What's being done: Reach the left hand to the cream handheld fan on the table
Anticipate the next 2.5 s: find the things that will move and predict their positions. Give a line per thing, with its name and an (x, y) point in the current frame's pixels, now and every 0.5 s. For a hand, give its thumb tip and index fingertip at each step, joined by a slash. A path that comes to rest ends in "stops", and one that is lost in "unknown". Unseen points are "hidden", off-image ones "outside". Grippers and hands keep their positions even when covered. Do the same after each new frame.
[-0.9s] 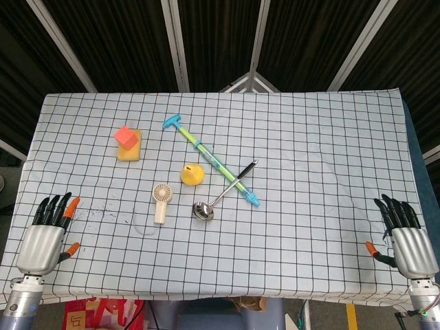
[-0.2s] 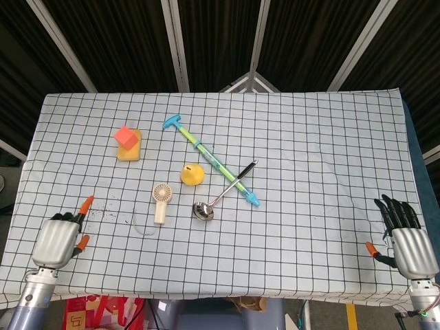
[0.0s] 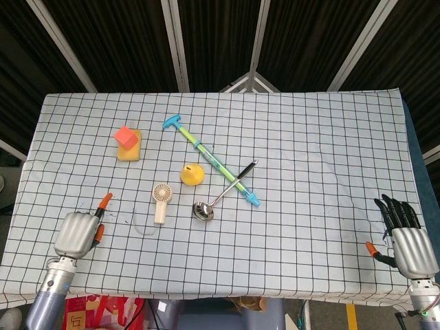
left robot hand: (102, 225)/(111, 194) (142, 223)/(152, 202) (149, 222)/(157, 201) stops

